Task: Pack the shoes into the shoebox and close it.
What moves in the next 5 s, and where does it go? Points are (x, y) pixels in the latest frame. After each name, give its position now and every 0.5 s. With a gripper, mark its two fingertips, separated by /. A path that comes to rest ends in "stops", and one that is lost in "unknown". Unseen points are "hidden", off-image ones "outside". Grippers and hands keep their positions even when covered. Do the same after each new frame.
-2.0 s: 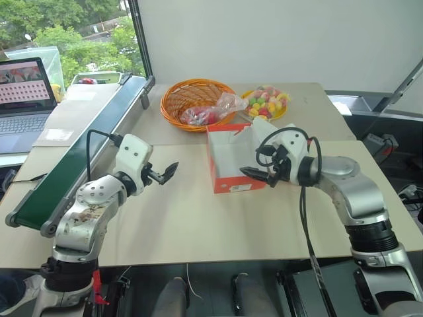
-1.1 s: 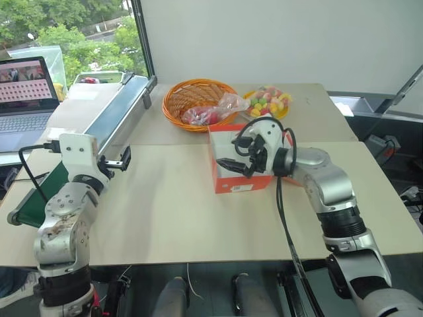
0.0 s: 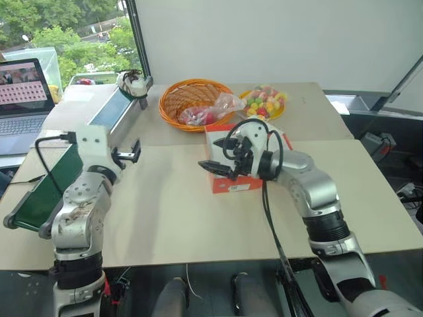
white sneaker with brown laces: (133, 84) (119, 96) (102, 114) (83, 135) (64, 158) (72, 157) (129, 125) (181, 109) (196, 105) (203, 97) (213, 102)
left gripper: (106, 139)/(139, 139) (87, 142)/(121, 142) (78, 143)/(113, 143) (42, 159)/(78, 159) (40, 174)/(71, 174) (55, 162)/(79, 164) (110, 132)/(132, 134) (160, 119)/(180, 121) (173, 116)/(193, 118) (176, 111)/(197, 113) (185, 114)/(207, 118)
right gripper: (213, 143)/(198, 162) (200, 149)/(187, 172) (196, 150)/(183, 173) (186, 151)/(174, 175) (187, 151)/(175, 175) (187, 144)/(173, 166) (192, 115)/(182, 122) (206, 87)/(203, 78) (210, 88)/(207, 79) (208, 94)/(206, 85) (211, 92)/(209, 82)

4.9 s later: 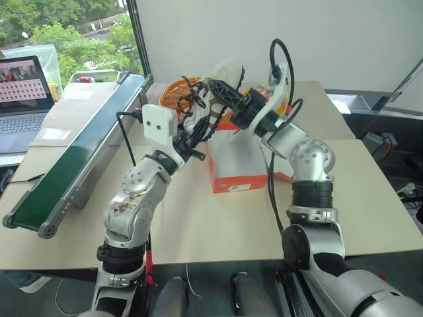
white sneaker with brown laces: (213, 102) (216, 108) (238, 136) (251, 153) (251, 155) stops
white sneaker with brown laces: hidden hidden hidden hidden hidden hidden hidden (128, 65) (122, 82) (110, 99) (92, 120)
left gripper: (187, 114)/(208, 116) (177, 116)/(204, 123) (174, 121)/(203, 130) (171, 124)/(200, 133) (161, 124)/(191, 133) (124, 127)/(157, 131) (74, 143)/(109, 145) (66, 153)/(102, 154) (68, 151)/(104, 152) (49, 152)/(85, 152) (34, 154)/(70, 156)
right gripper: (210, 90)/(208, 81) (217, 101)/(217, 95) (238, 129)/(240, 133) (248, 141)/(250, 151) (239, 115)/(228, 125) (225, 100)/(208, 115) (211, 135)/(198, 155) (206, 141)/(191, 159) (199, 143)/(182, 161) (192, 144)/(176, 163) (189, 145)/(173, 164)

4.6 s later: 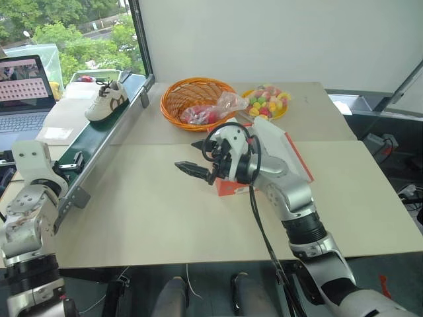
white sneaker with brown laces: (107, 102) (89, 125) (70, 147) (43, 175) (63, 172) (121, 147) (184, 114) (201, 106) (207, 110) (215, 116) (232, 118)
left gripper: (44, 153)/(81, 152) (32, 155)/(67, 158) (20, 157)/(54, 163) (22, 175)/(52, 181) (49, 173)/(70, 177) (108, 149)/(126, 151) (170, 122)/(186, 121) (186, 116)/(202, 114) (184, 124)/(201, 123) (171, 141)/(191, 142) (161, 150)/(182, 154)
right gripper: (190, 144)/(174, 163) (189, 145)/(173, 165) (187, 146)/(171, 166) (188, 147)/(172, 167) (188, 147)/(172, 168) (191, 135)/(179, 145) (196, 114)/(191, 108) (198, 107)/(195, 98) (203, 107)/(200, 98) (211, 110)/(210, 102) (228, 109)/(227, 103)

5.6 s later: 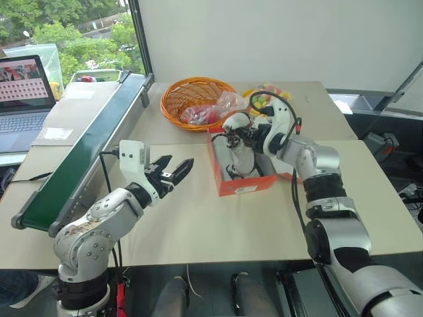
white sneaker with brown laces: (240, 143) (235, 110) (231, 128) (231, 149) (231, 158) (233, 159) (233, 158) (232, 158) (230, 159) (233, 159) (238, 158)
left gripper: (172, 155)/(194, 158) (176, 161)/(197, 163) (173, 160)/(195, 162) (170, 157)/(192, 160) (170, 157)/(192, 160) (175, 158)/(197, 160) (176, 157)/(199, 159) (178, 154)/(201, 157) (175, 151)/(197, 154) (182, 148)/(204, 153) (192, 145)/(212, 154)
right gripper: (236, 133)/(233, 131) (229, 97)/(226, 96) (226, 116)/(223, 115) (228, 139)/(225, 139) (229, 146)/(225, 148) (222, 145)/(217, 151) (227, 135)/(221, 139) (233, 139)/(229, 146) (225, 152)/(227, 163) (233, 154)/(236, 165) (273, 178)/(269, 180)

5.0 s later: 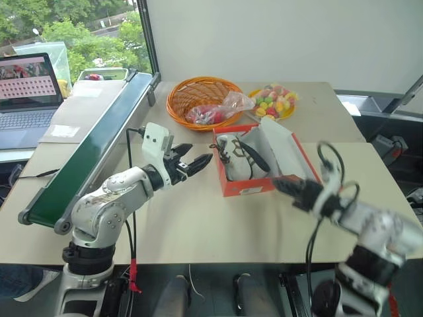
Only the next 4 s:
white sneaker with brown laces: (254, 158) (249, 157) (240, 158) (239, 157) (244, 155) hidden hidden hidden hidden
white sneaker with brown laces: (238, 158) (232, 157) (223, 158) (221, 157) (226, 156) hidden hidden hidden hidden
orange shoebox with hinged lid: (248, 160) (242, 160) (233, 161) (231, 159) (236, 156) stops
left gripper: (192, 145)/(213, 154) (194, 155)/(211, 171) (190, 164)/(204, 184) (191, 165)/(205, 185) (193, 165)/(208, 185) (198, 166)/(212, 186) (195, 164)/(211, 183) (192, 162)/(210, 179) (187, 160)/(205, 176)
right gripper: (276, 180)/(272, 181) (301, 202)/(298, 199) (286, 189)/(283, 186) (272, 179)/(270, 176) (270, 162)/(266, 163) (224, 167)/(220, 168) (219, 154)/(215, 154) (215, 140)/(210, 141) (217, 129)/(212, 131)

